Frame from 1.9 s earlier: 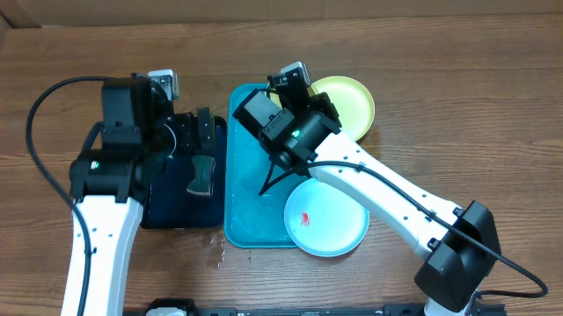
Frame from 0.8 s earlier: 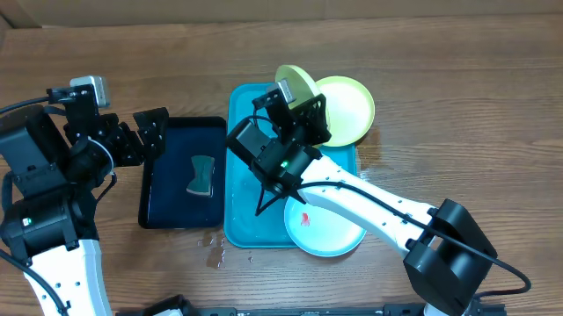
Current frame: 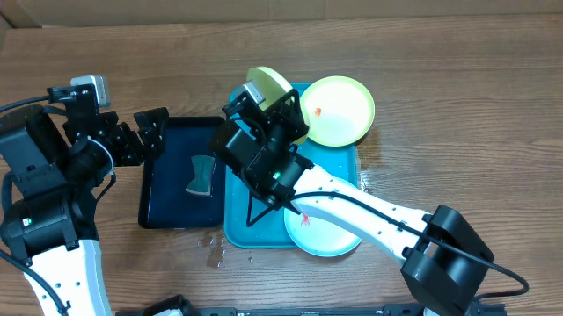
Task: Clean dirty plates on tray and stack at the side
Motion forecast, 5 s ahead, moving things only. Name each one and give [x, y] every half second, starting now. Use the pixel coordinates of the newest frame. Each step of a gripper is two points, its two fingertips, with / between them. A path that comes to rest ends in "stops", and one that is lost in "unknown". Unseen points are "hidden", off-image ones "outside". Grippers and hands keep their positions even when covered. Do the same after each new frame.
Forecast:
yellow plate: [278, 106] [274, 112] [316, 88] [398, 59] [492, 87] [468, 120] [456, 136] stops
yellow plate: [336, 111] [336, 111] [336, 111] [336, 111] [336, 111] [336, 111] [336, 111] [336, 111] [336, 111] [331, 117] [319, 123]
robot's left gripper: [120, 116]/[166, 111] [119, 116]/[166, 112] [120, 116]/[166, 113] [116, 125]/[163, 118] stops
robot's right gripper: [298, 96]/[298, 96] [292, 100]/[292, 100] [325, 98]/[325, 98] [480, 72]/[480, 72] [523, 125]/[523, 125] [497, 146]/[497, 146] [486, 145]/[500, 157] [429, 92]/[454, 100] [367, 116]/[390, 119] [369, 122]/[370, 122] [334, 127]/[334, 127]

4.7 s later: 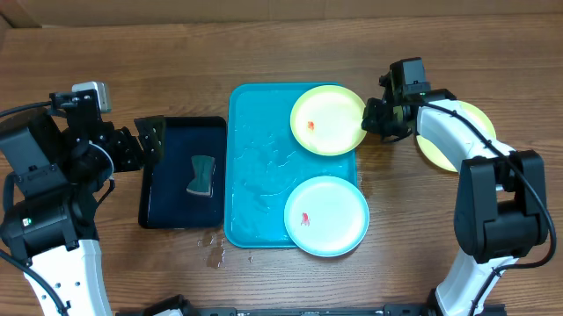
yellow plate: [329, 120] [315, 124] [300, 128] [289, 131] stops
green sponge: [201, 176] [201, 176] [201, 176] [201, 176] [201, 176] [201, 176] [201, 176] [201, 176] [201, 176] [199, 174] [189, 156]
robot's left gripper: [116, 126]/[163, 119] [116, 126]/[163, 119] [114, 131]/[161, 122] [114, 145]/[160, 133] [149, 191]/[188, 175] [165, 180]/[196, 164] [186, 178]/[215, 169] [192, 181]/[212, 175] [195, 182]/[209, 178] [199, 183]/[199, 183] [183, 157]/[183, 157]
robot's right gripper: [365, 124]/[365, 124] [321, 133]/[321, 133] [325, 133]/[325, 133] [316, 134]/[339, 143] [331, 106]/[361, 109] [339, 111]/[370, 113] [340, 113]/[370, 115] [340, 113]/[370, 115] [340, 114]/[370, 115] [339, 114]/[370, 115] [330, 115]/[375, 117]

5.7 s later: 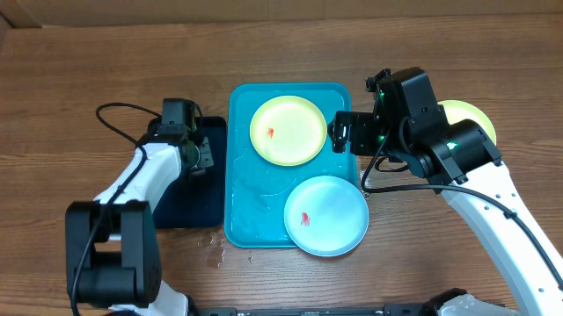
green sponge: [198, 156] [197, 154] [191, 144] [199, 137] [223, 129] [246, 121] [263, 121] [276, 126] [278, 129] [274, 132] [269, 134]
robot's left gripper: [195, 159]/[195, 159] [198, 163]/[198, 163] [184, 136]/[184, 136] [185, 139]/[185, 139] [193, 149]/[193, 149] [224, 116]/[225, 116] [277, 115]/[277, 115] [281, 124]/[281, 124] [281, 131]/[281, 131] [273, 139]/[273, 139] [261, 137]/[261, 137]
robot's right gripper: [330, 130]/[375, 132] [330, 130]/[374, 132] [330, 130]/[374, 132] [330, 130]/[374, 132] [330, 130]/[375, 132] [329, 128]/[368, 130] [327, 123]/[344, 124] [320, 131]/[335, 131] [325, 134]/[325, 134] stops

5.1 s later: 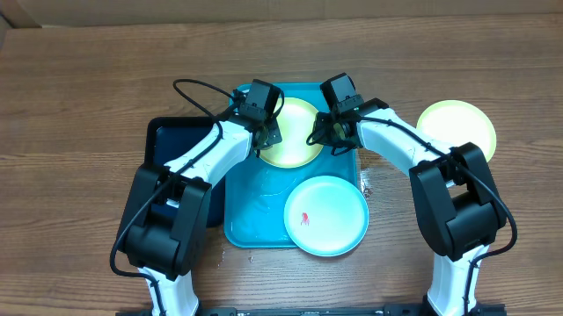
green sponge: [268, 134] [272, 132] [287, 133] [278, 132] [274, 130] [282, 133] [278, 135] [267, 123] [256, 110] [230, 134] [200, 166]
robot's left gripper: [260, 134]/[261, 134] [270, 133]/[270, 133] [293, 135]/[293, 135] [268, 140]/[268, 139] [266, 129]/[267, 129] [285, 136]/[285, 136] [276, 142]/[276, 142] [260, 128]/[260, 128] [252, 113]/[252, 113] [175, 122]/[175, 122] [189, 170]/[190, 170]

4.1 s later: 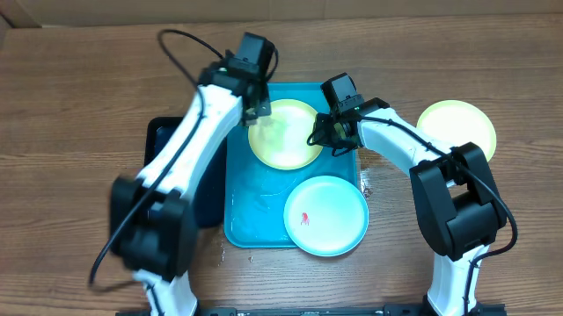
yellow plate: [286, 134] [287, 135] [288, 135] [291, 137] [324, 107] [334, 85] [332, 84] [329, 86] [326, 86] [322, 96] [317, 118]
green sponge: [253, 108] [224, 140] [194, 173] [195, 182] stops
robot's left gripper: [241, 106]/[241, 106] [175, 134]/[175, 134] [191, 174]/[191, 174] [175, 180]/[213, 164] [163, 141]/[206, 124] [175, 127]/[218, 117] [173, 125]/[217, 117] [168, 124]/[212, 117] stops
robot's right gripper: [324, 138]/[325, 138] [325, 138]/[325, 138] [326, 140]/[326, 140] [328, 139]/[328, 139] [368, 102]/[368, 102] [377, 88]/[377, 88] [363, 86]/[363, 86] [356, 88]/[356, 88] [355, 81]/[355, 81] [345, 85]/[346, 85] [348, 111]/[348, 111]

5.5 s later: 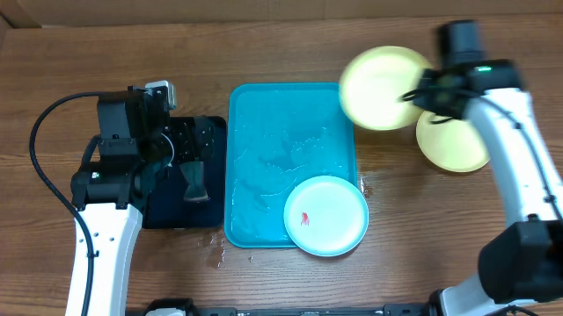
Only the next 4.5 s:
yellow plate: [387, 89] [430, 104] [462, 120] [457, 135] stops
light blue plate: [326, 216] [326, 216] [326, 216] [326, 216] [326, 216] [325, 214] [320, 203] [314, 192] [306, 170] [294, 149]
robot's right gripper: [436, 102]/[436, 102] [509, 137]/[509, 137] [502, 142]/[502, 142] [493, 136]/[509, 151] [447, 130]/[461, 140] [357, 201]/[386, 208] [359, 213]/[373, 216] [362, 218]/[362, 218] [341, 167]/[341, 167] [327, 169]/[327, 170]

